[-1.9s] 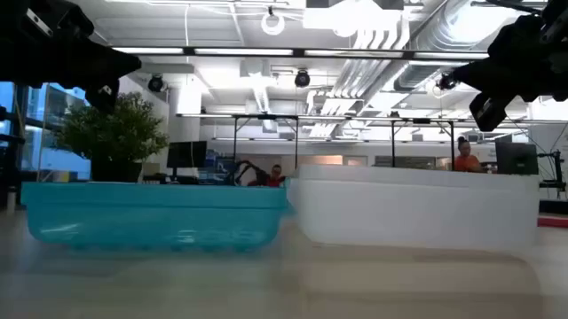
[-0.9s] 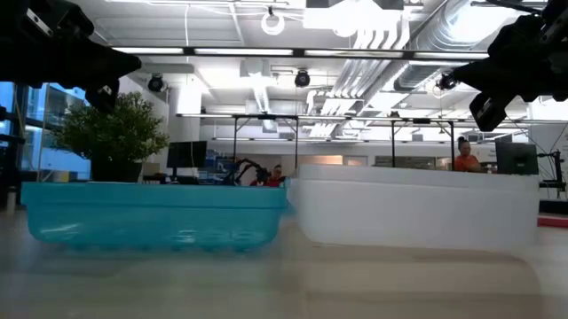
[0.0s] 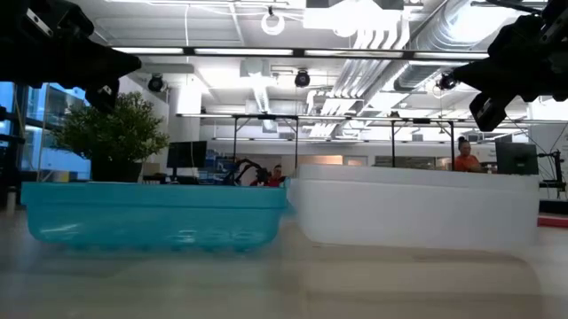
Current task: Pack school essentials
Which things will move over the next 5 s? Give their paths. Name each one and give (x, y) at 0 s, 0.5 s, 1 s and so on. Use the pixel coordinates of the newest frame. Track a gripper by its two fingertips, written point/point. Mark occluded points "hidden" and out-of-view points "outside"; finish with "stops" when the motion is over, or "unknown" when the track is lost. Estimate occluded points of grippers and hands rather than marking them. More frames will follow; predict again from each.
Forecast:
robot's left gripper: (139, 46)/(139, 45) (139, 46)/(139, 45) outside outside (199, 23)/(206, 5) (202, 15)/outside outside (188, 69)/(198, 57) (193, 145)/(202, 142) (189, 176)/(195, 177) (185, 192)/(190, 193)
robot's right gripper: (454, 77)/(454, 77) (454, 77)/(454, 77) (454, 77)/(454, 77) (454, 77)/(454, 77) (440, 45)/(440, 45) outside outside (403, 9)/(403, 9) (402, 18)/(402, 18) stops

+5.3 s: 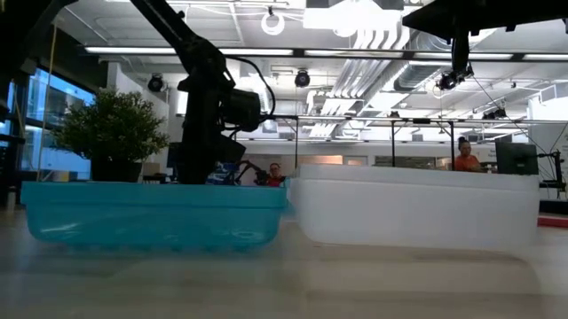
light blue pen with orange topper: hidden hidden (229, 144) hidden hidden hidden hidden hidden (362, 49) (357, 116) (345, 137)
robot's left gripper: (186, 193)/(188, 193) (191, 191)/(191, 191) (245, 135)/(245, 135) outside outside outside outside outside (387, 8)/(390, 3) (382, 69)/(386, 65) (365, 90)/(369, 86)
robot's right gripper: (402, 21)/(402, 21) (402, 22)/(402, 22) (402, 23)/(402, 23) (402, 20)/(402, 20) (401, 0)/(401, 0) (390, 8)/(390, 8) (389, 7)/(389, 7) (395, 1)/(395, 1) outside (410, 4)/(410, 4) (410, 5)/(410, 5)

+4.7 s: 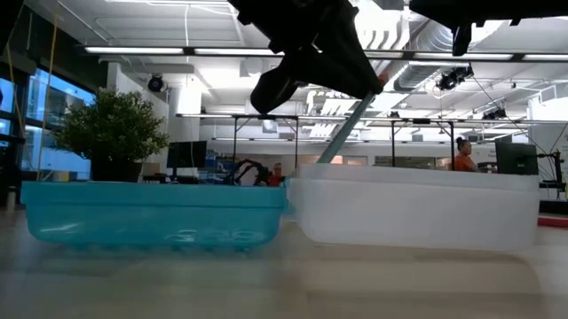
teal and white hinged pencil box: (282, 211) (282, 211) (282, 211) (282, 211) (254, 210) (241, 210) stops
light blue pen with orange topper: (350, 125) (343, 145) (343, 162) (347, 168) (335, 176) (330, 184) (330, 184) hidden hidden hidden hidden
robot's left gripper: (375, 77)/(378, 73) (368, 94)/(371, 91) (369, 116)/(373, 113) (371, 128)/(375, 125) (361, 139)/(364, 137) (358, 149)/(362, 147) (358, 150)/(362, 146) (345, 154)/(365, 138) (339, 1)/outside outside outside
robot's right gripper: (410, 4)/(410, 4) (410, 7)/(410, 7) (410, 8)/(410, 8) (409, 9)/(409, 9) (409, 11)/(409, 11) (409, 11)/(408, 11) (408, 12)/(408, 12) (408, 14)/(408, 14) outside outside outside

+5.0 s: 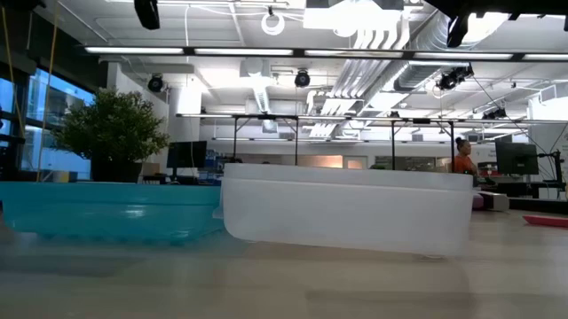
pink pen with red topper: hidden hidden hidden hidden hidden hidden hidden hidden (398, 154) (389, 85) (380, 16)
robot's right gripper: outside outside outside (388, 51)/(390, 53) (388, 144)/(403, 149) (387, 186)/(399, 188) (395, 206)/(405, 206) (403, 206)/(404, 206) (394, 139)/(394, 140) (375, 40)/(375, 41) outside

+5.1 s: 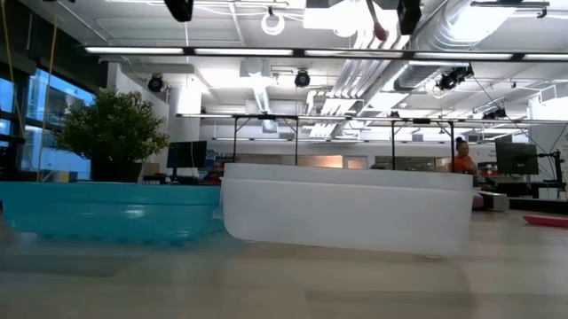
teal and white hinged pencil box: (237, 210) (237, 210) (237, 210) (237, 210) (239, 209) (242, 209) (244, 209) (252, 209) stops
pink pen with red topper: (374, 16) (370, 19) (372, 31) (370, 91) (376, 146) (394, 179) hidden hidden hidden hidden hidden
robot's right gripper: outside outside (347, 3)/(347, 3) (331, 102)/(331, 102) (335, 174)/(336, 174) (337, 185)/(338, 186) (332, 183)/(339, 192) (331, 165)/(350, 193) (366, 70)/(371, 103) outside/(385, 9) outside

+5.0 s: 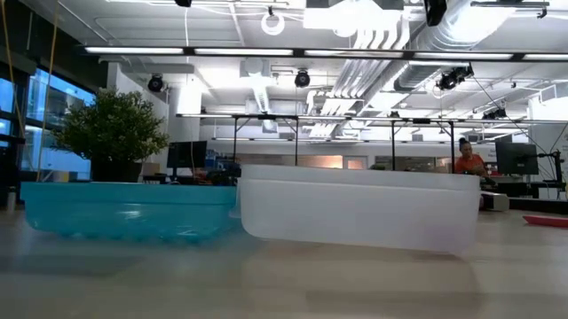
dark-handled scissors: hidden hidden hidden hidden hidden hidden hidden hidden hidden (344, 75) (343, 4)
robot's right gripper: outside outside outside (377, 102)/(387, 110) (388, 183)/(402, 184) (380, 195)/(392, 197) (385, 208)/(395, 209) (395, 211)/(396, 211) (381, 175)/(381, 175) (346, 65)/(346, 65) outside

